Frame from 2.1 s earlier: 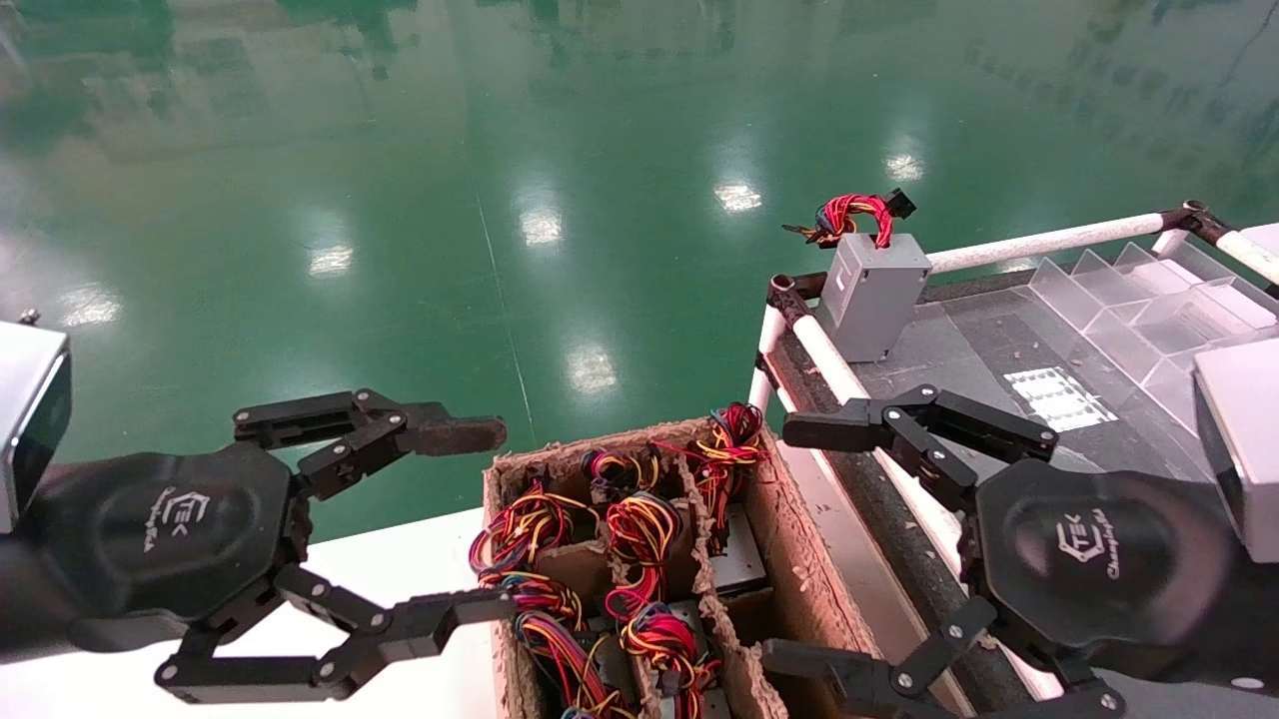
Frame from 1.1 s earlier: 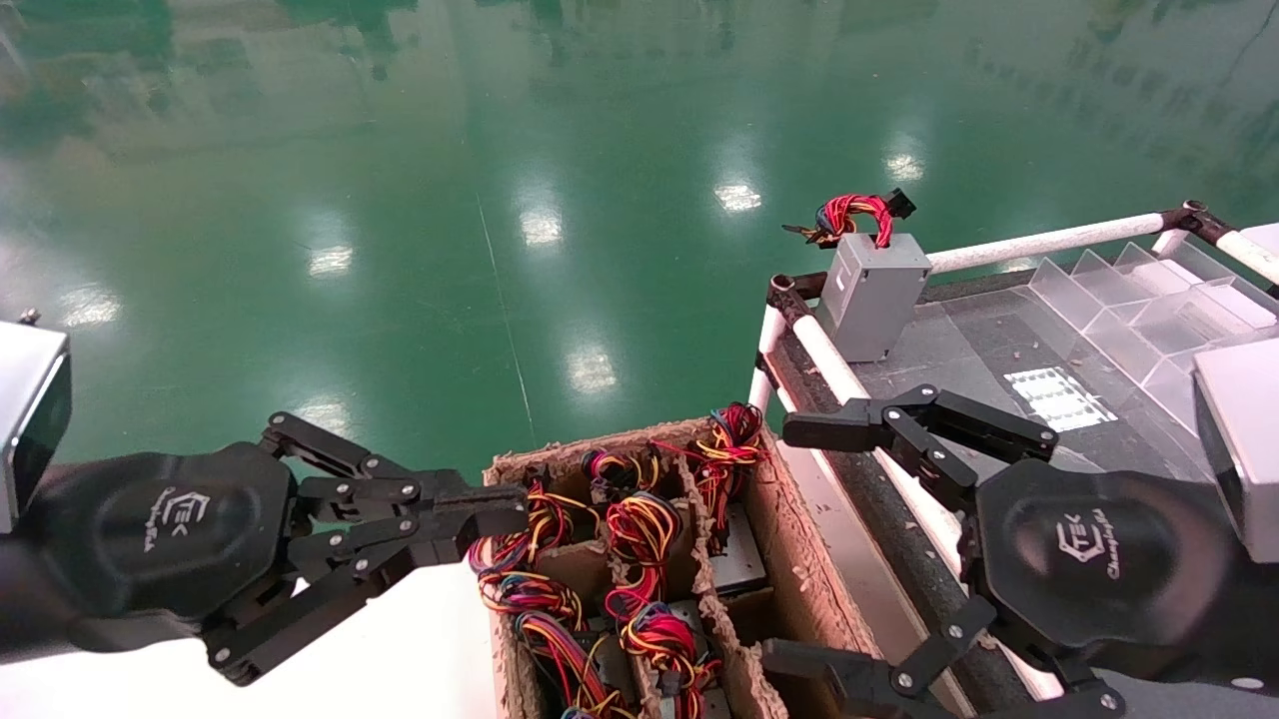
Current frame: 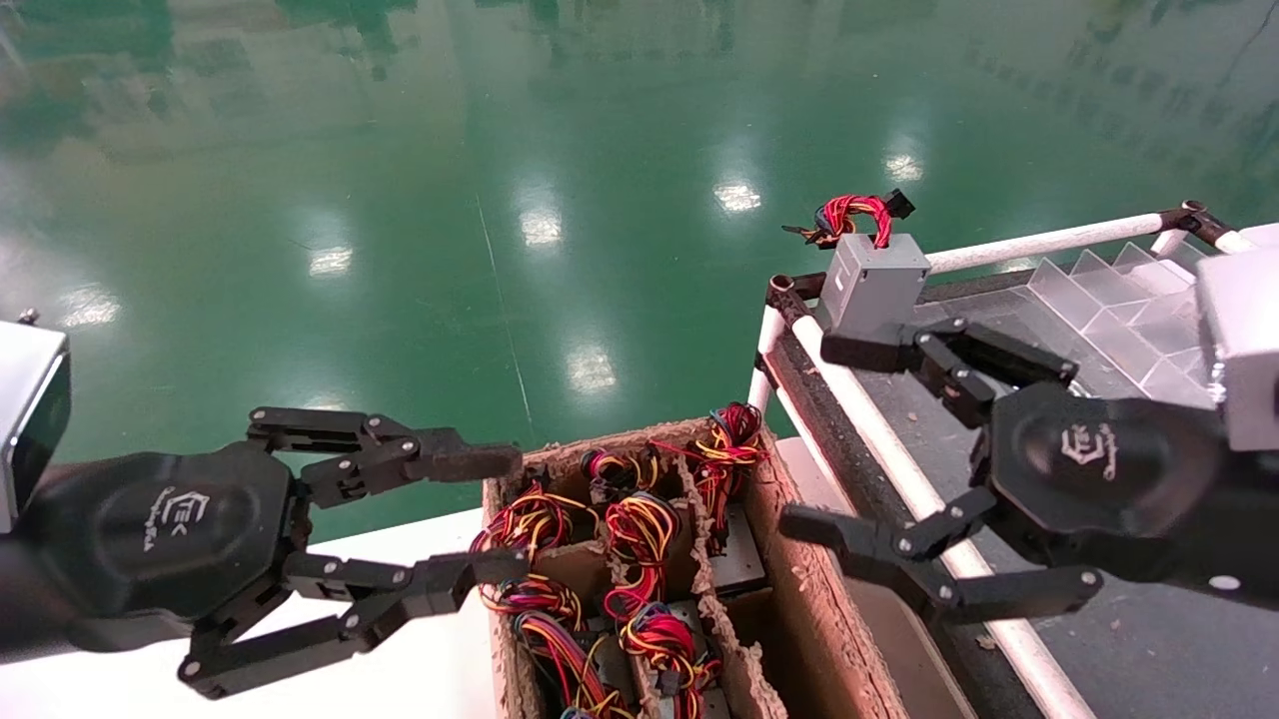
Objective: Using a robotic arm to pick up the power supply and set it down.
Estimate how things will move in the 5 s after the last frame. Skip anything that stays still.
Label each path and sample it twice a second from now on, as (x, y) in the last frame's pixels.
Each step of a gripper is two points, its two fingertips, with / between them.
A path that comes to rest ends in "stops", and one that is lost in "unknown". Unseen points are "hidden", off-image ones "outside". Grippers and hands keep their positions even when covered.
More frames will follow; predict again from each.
grey power supply with bundled cables: (727, 525) (727, 525) (727, 525) (727, 525) (727, 525) (727, 525) (727, 516) (738, 449) (756, 349) (799, 240) (899, 252)
robot's left gripper: (526, 539)/(526, 483) (509, 591)/(510, 443) (488, 627)/(492, 421) stops
robot's right gripper: (781, 541)/(806, 402) (758, 451)/(797, 359) (744, 414)/(787, 355) (708, 428)/(749, 376) (698, 446)/(728, 403) (705, 453)/(719, 431) (712, 446)/(717, 439) (722, 367)/(726, 361) (758, 172)/(763, 165) outside (952, 38)/(958, 31)

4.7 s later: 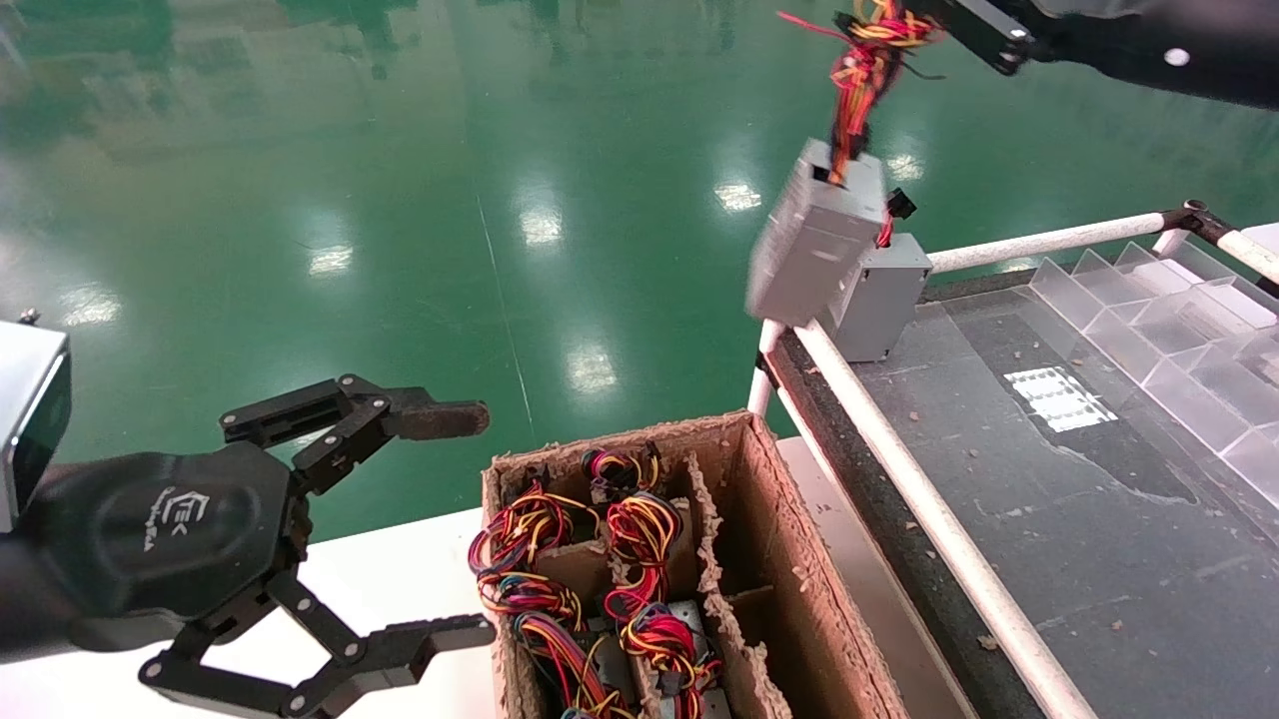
grey power supply with bundled cables: (823, 208) (950, 281) (1011, 318) (992, 294) (988, 275) (968, 279) (952, 280) (931, 276) (914, 270) stops
robot's right gripper: outside (1009, 81)/(1016, 74) (1060, 135)/(1066, 128) (1035, 132)/(1042, 126) (1006, 129)/(1012, 123) (989, 133)/(996, 127) (943, 133)/(949, 126) (906, 126)/(912, 120) (889, 125)/(895, 119) (901, 121)/(909, 113) (906, 131)/(929, 108)

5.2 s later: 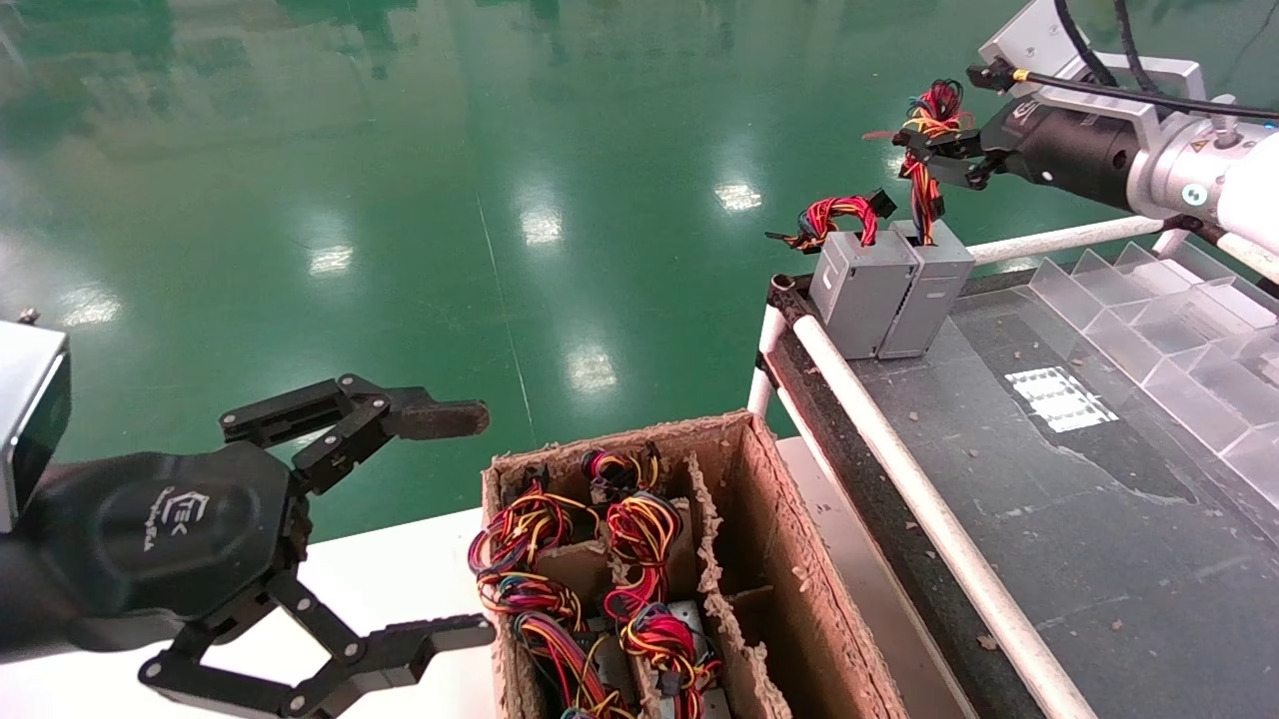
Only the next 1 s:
robot's right gripper: (910, 133)/(944, 99) (915, 104)/(977, 46) (887, 116)/(960, 51)

